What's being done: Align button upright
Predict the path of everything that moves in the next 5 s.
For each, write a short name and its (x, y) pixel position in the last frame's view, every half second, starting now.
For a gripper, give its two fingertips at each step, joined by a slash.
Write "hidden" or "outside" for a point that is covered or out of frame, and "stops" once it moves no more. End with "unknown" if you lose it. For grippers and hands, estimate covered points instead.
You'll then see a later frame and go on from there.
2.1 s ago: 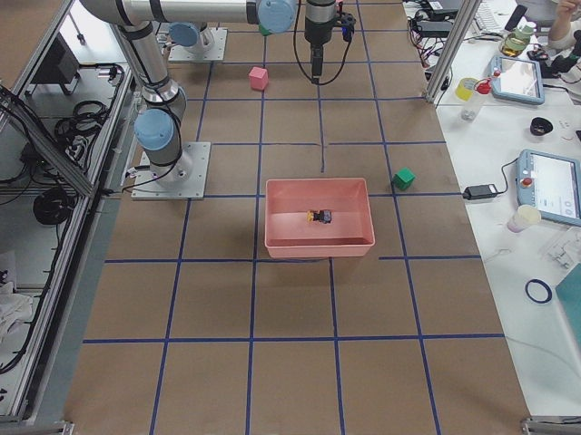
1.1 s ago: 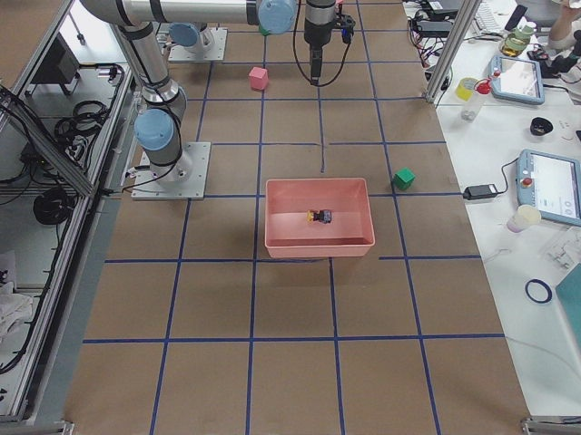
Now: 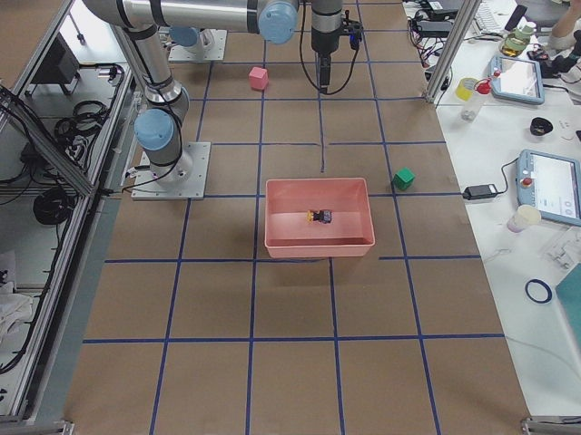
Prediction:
yellow-capped black push button: (320, 217) (320, 217) (320, 217) (320, 217) (320, 217) (320, 217) (321, 215) (325, 208) (329, 202) (337, 170) (347, 130)
robot's right gripper: (322, 73)/(323, 92) (332, 117)/(336, 138) (329, 158)/(332, 181) (321, 183)/(322, 206) (317, 197)/(316, 220) (314, 207)/(312, 229) (312, 211)/(310, 229) (312, 213)/(311, 223) (317, 200)/(316, 210) (329, 179)/(329, 189) (343, 130)/(344, 139)

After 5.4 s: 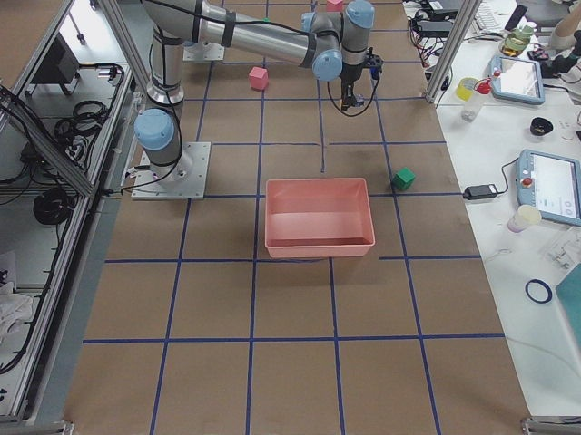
yellow-capped black push button: (353, 101) (350, 96) (346, 91) (342, 86) (338, 89) stops
robot's left gripper: outside outside outside outside outside outside outside outside outside/(318, 10) (328, 30)/(331, 42) (333, 55)/(337, 68)
robot's right gripper: (344, 103)/(344, 110) (342, 87)/(343, 94) (340, 85)/(340, 92) (335, 85)/(334, 91) (331, 87)/(330, 93) (331, 78)/(329, 91) (330, 63)/(329, 79) (331, 63)/(329, 81) (328, 60)/(327, 77) stops

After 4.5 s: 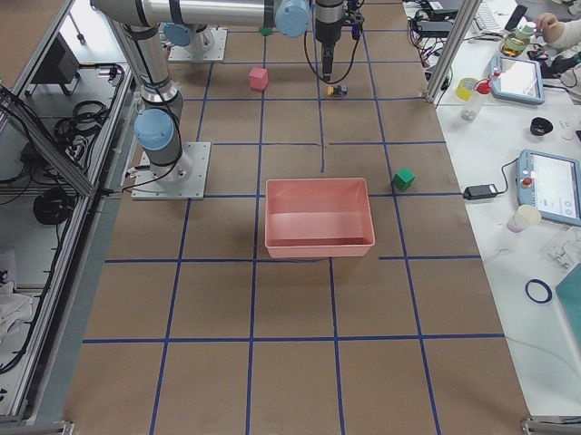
robot's left gripper: (329, 32)/(332, 44) (333, 57)/(337, 70) (331, 75)/(336, 88) (334, 75)/(337, 88) (326, 75)/(326, 88) (318, 79)/(318, 92) (318, 85)/(318, 99) (322, 84)/(323, 98) (325, 83)/(325, 96) (328, 84)/(329, 97) (328, 86)/(329, 97)

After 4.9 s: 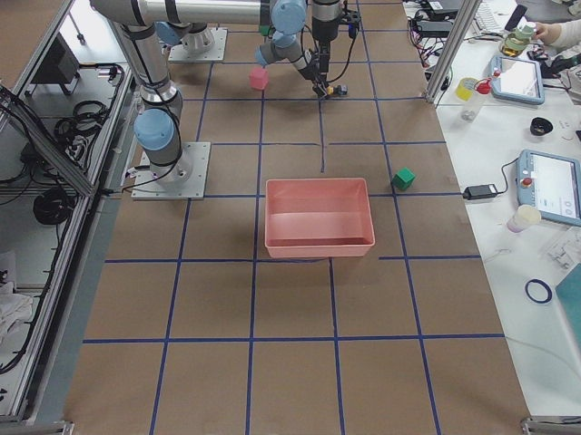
yellow-capped black push button: (337, 91) (337, 90) (337, 90) (338, 88) (339, 83) (339, 77) (331, 78) (317, 84) (320, 86) (322, 89) (322, 91)
robot's left gripper: (328, 86)/(329, 97) (329, 89)/(330, 96) (329, 89)/(330, 95) (330, 88)/(330, 94) (332, 84)/(333, 90) (335, 74)/(336, 80) (322, 72)/(323, 77) (309, 77)/(313, 81) (315, 80)/(320, 82) stops
robot's right gripper: (324, 62)/(323, 79) (324, 62)/(323, 79) (324, 62)/(323, 79) (324, 63)/(323, 80) (326, 58)/(325, 75) (325, 49)/(324, 68) stops

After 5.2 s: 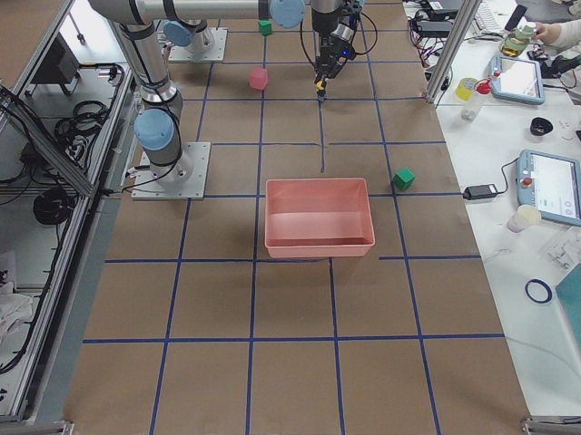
robot's left gripper: (316, 84)/(322, 86) (315, 83)/(323, 87) (315, 67)/(327, 73) (308, 24)/(315, 32) outside outside stops
robot's right gripper: (324, 51)/(324, 70) (324, 51)/(324, 70) (324, 51)/(324, 70) (324, 51)/(324, 70) (320, 49)/(319, 68) (307, 62)/(307, 79) stops

